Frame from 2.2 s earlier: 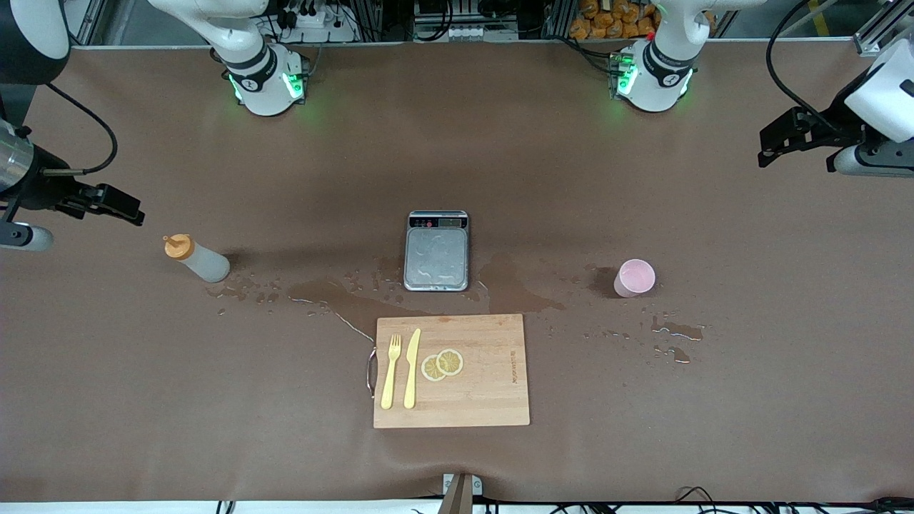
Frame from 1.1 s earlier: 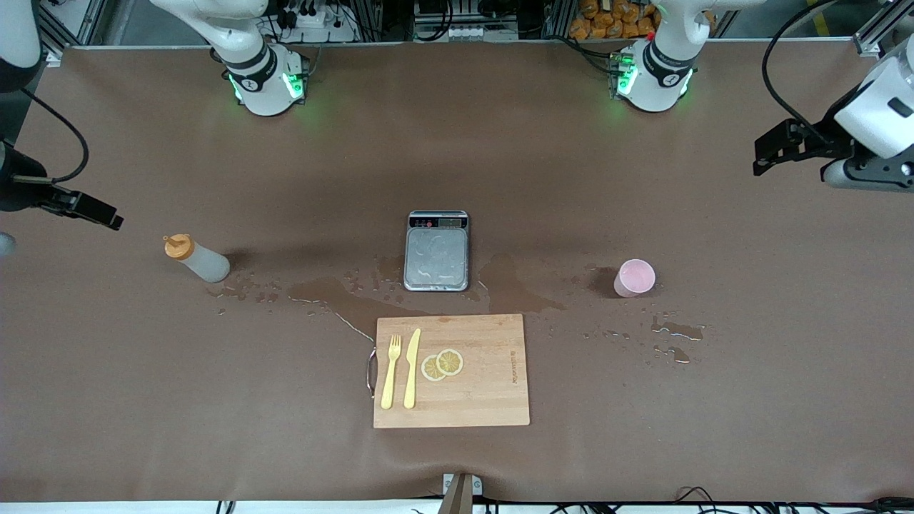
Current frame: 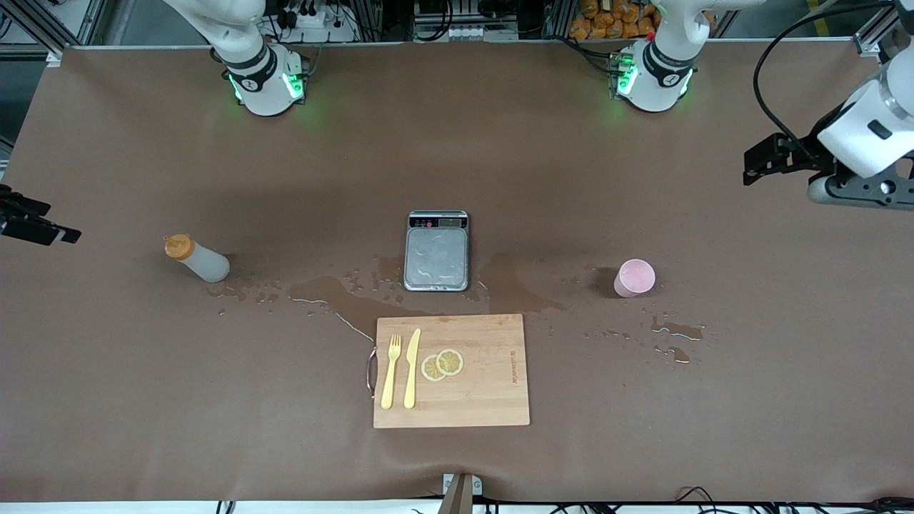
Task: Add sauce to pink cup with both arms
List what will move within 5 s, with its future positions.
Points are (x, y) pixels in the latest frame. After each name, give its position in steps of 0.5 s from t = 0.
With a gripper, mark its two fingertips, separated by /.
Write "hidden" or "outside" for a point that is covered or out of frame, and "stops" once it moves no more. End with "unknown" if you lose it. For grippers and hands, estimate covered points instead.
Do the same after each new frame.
pink cup: (634, 278) (634, 278) (634, 278) (634, 278) (634, 278) (634, 278) (634, 278) (633, 275) (632, 273) (621, 274) (585, 267)
robot's left gripper: (746, 182)/(806, 187) (716, 232)/(770, 236) (678, 266)/(727, 269) (654, 291)/(699, 293) (630, 301)/(672, 302) (634, 285)/(673, 285) (633, 274)/(671, 273) (634, 270)/(660, 269) (643, 271)/(645, 271) (647, 282)/(649, 282) (631, 283)/(633, 283)
robot's right gripper: (50, 212)/(78, 237) (64, 214)/(89, 241) (90, 218)/(96, 251) (110, 228)/(110, 265) (140, 234)/(139, 270) (159, 238)/(158, 274) (170, 239)/(170, 275) (181, 243)/(182, 279) (192, 245)/(194, 280) (200, 247)/(203, 280) (205, 253)/(207, 271)

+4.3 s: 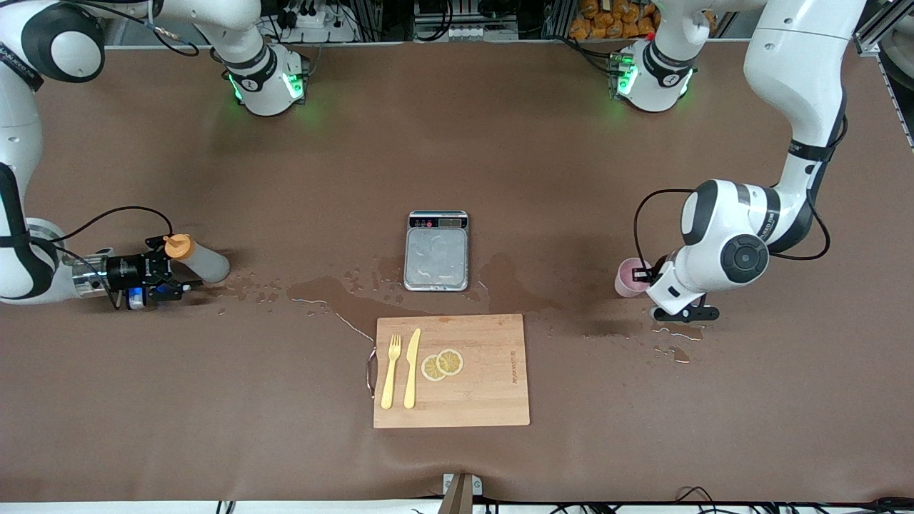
sauce bottle with orange cap: (200, 260) (200, 264) (201, 268) (202, 273) (199, 278) (191, 282) (202, 279) (214, 275) (241, 269) (264, 263) (283, 254)
pink cup: (634, 277) (598, 270) (562, 262) (521, 252) (474, 238) (447, 235) (440, 238) stops
robot's left gripper: (646, 278)/(647, 278) (639, 284)/(640, 284) (605, 274)/(607, 273) (532, 248)/(534, 247) (487, 233)/(489, 233) (454, 226)/(456, 226) (443, 229)/(445, 229) (447, 236)/(449, 236) (441, 242)/(457, 237) (427, 247)/(464, 237) (452, 249)/(493, 238)
robot's right gripper: (198, 246)/(201, 281) (204, 252)/(206, 273) (207, 257)/(208, 271) (205, 265)/(208, 280) (203, 269)/(208, 284) (188, 274)/(194, 290) (192, 270)/(199, 287) (217, 266)/(224, 283) (239, 261)/(245, 278) (255, 252)/(260, 269) (273, 242)/(276, 259)

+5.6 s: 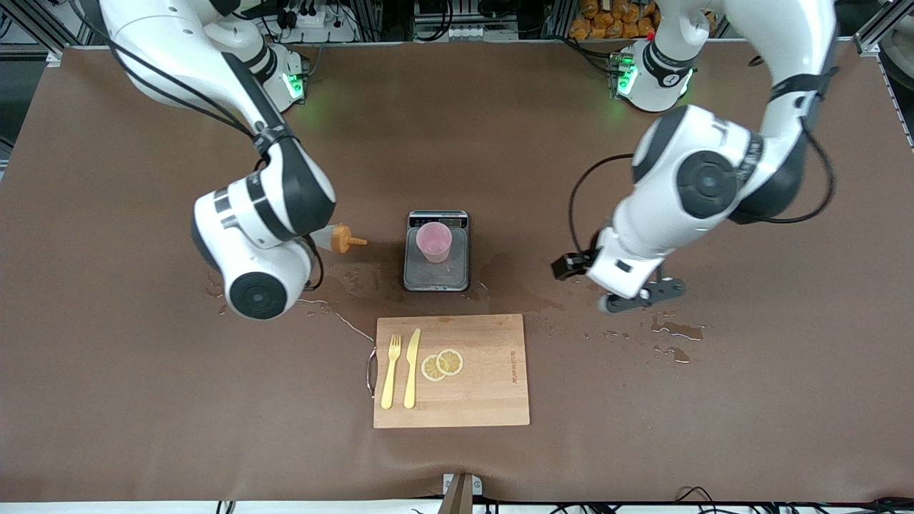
sauce bottle with orange cap: (317, 237) (330, 230) (343, 223) hidden hidden hidden hidden (324, 239) (247, 246) (200, 252) (185, 255)
robot's left gripper: (561, 275)/(606, 264) (639, 278)/(686, 272) (680, 261)/(729, 259) (700, 221)/(753, 222) (714, 200)/(769, 202) (735, 184)/(792, 190) (738, 173)/(796, 180) (761, 174)/(821, 178) stops
robot's right gripper: (305, 223)/(305, 240) (324, 212)/(322, 228) (331, 208)/(328, 223) (333, 208)/(329, 223) (342, 206)/(339, 222) (351, 207)/(347, 222) (346, 213)/(343, 228) (313, 226)/(313, 242) (244, 234)/(250, 251) (202, 241)/(210, 257) (186, 247)/(193, 261)

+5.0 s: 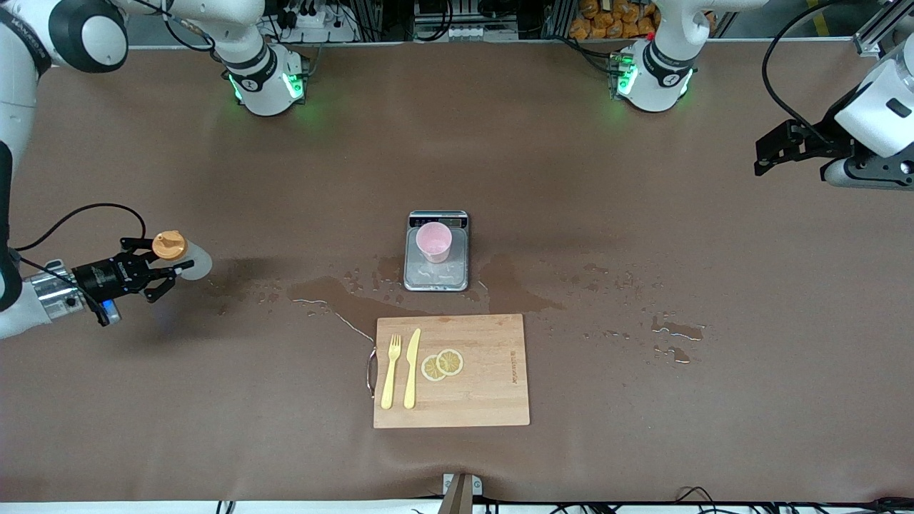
robot's right gripper: (186, 247)/(193, 261) (191, 245)/(196, 258) (199, 246)/(204, 257) (188, 242)/(197, 267) (160, 244)/(173, 276) (125, 233)/(142, 266) (141, 208)/(175, 235) (188, 204)/(232, 224) (160, 204)/(206, 218) (142, 189)/(189, 196) (114, 194)/(166, 201)

